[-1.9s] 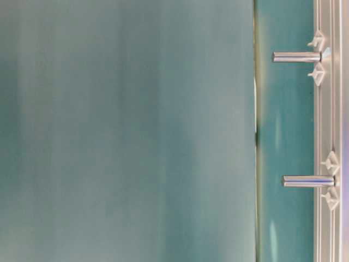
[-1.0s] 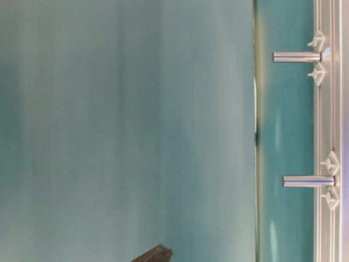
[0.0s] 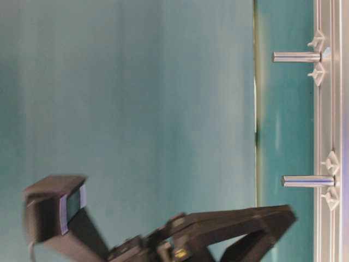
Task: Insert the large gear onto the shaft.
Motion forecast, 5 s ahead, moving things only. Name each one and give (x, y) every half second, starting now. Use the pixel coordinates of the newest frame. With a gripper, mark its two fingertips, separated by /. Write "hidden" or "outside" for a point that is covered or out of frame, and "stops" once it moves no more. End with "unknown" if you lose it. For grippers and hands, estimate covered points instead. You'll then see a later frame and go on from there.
black robot gripper: (296, 218)/(291, 210) (348, 218)/(348, 214) (348, 210)/(348, 206) (348, 198)/(348, 194) (348, 219)/(348, 211) (348, 239)/(348, 225) (348, 206)/(348, 195) (348, 212)/(348, 199) (348, 222)/(348, 208) (348, 221)/(348, 209) (348, 218)/(348, 211)

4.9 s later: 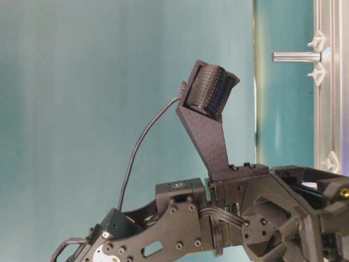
large blue gear: hidden hidden hidden hidden hidden (226, 120) (229, 85) (240, 60) (253, 57) (266, 55) (271, 54)
black robot gripper: (348, 218)/(348, 211) (348, 217)/(348, 210) (348, 207)/(348, 201) (305, 179)/(303, 174) (261, 151)/(257, 147) (218, 122)/(212, 120) (224, 87)/(219, 86) (236, 59)/(232, 60) (250, 57)/(245, 57) (263, 54)/(258, 55) (268, 52)/(263, 53)

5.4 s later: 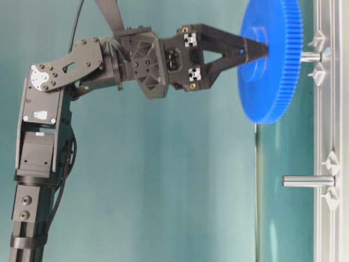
large blue gear: (270, 53) (279, 46) (280, 48) (277, 54) (274, 59) (274, 59) (274, 59) (274, 58) (275, 58) (274, 57) (290, 57)
black robot gripper: (268, 50)/(262, 51) (277, 37)/(270, 42) (278, 38)/(272, 42) (275, 49)/(269, 52) (271, 55)/(266, 59) (271, 56)/(266, 59) (272, 56)/(266, 59) (272, 56)/(266, 58) (273, 56)/(267, 58) (269, 57)/(264, 58) (267, 57)/(263, 58)

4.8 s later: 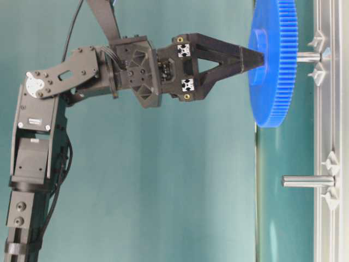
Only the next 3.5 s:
large blue gear: (273, 57) (312, 57) stops
black robot gripper: (264, 59)/(260, 59) (270, 55)/(268, 56) (264, 49)/(262, 52) (261, 46)/(261, 49) (256, 39)/(256, 42) (251, 35)/(251, 39) (229, 35)/(224, 41) (203, 35)/(192, 46)

